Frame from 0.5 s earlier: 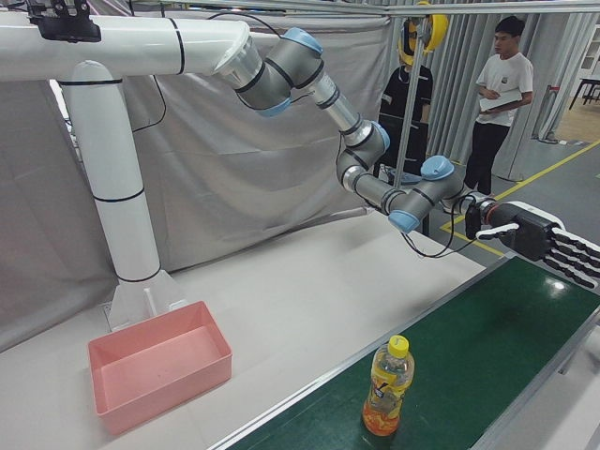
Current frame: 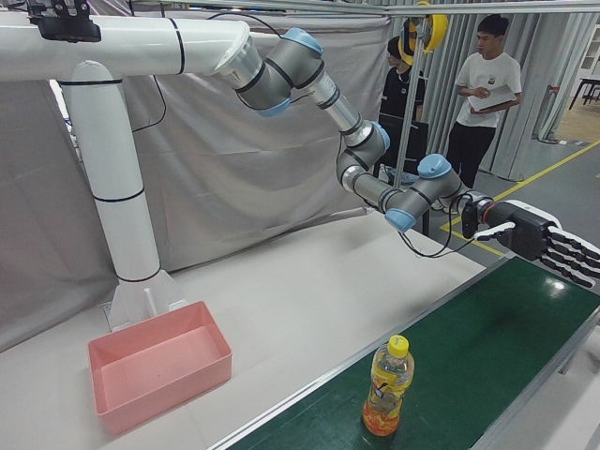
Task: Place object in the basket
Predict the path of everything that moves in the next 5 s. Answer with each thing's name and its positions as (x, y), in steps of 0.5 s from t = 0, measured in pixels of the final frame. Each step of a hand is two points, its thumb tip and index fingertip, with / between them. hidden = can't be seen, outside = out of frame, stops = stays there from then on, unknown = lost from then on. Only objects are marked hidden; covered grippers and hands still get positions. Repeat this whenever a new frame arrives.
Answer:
yellow-capped drink bottle: (387, 387) (387, 387) (387, 387) (387, 387) (387, 387) (387, 387) (387, 387) (386, 385) (380, 381) (357, 364) (333, 347)
five-fingered robot hand: (474, 235)/(598, 253) (440, 264)/(562, 296) (406, 293)/(525, 338) (380, 315)/(497, 374) (363, 326)/(481, 399) (347, 337)/(465, 425) (336, 348)/(443, 435) (336, 357)/(409, 408) (332, 362)/(375, 385) (317, 351)/(348, 370) (303, 340)/(320, 354)

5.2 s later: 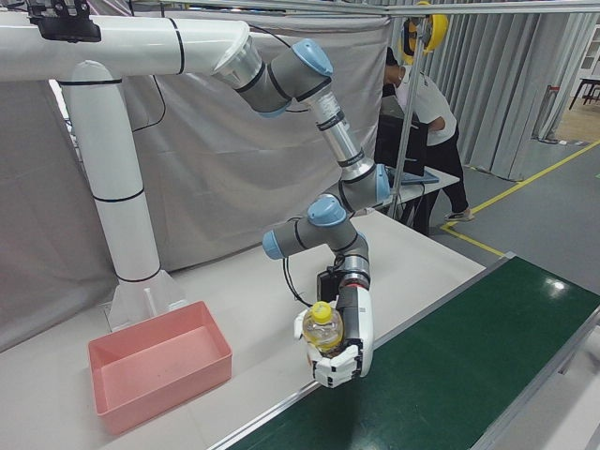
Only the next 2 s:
yellow-capped drink bottle: (324, 340) (229, 328) (189, 323) (172, 322) (176, 338)
five-fingered robot hand: (297, 336)/(310, 349) (215, 309)/(208, 341) (180, 300)/(166, 335) (163, 299)/(149, 330) (162, 293)/(143, 342)

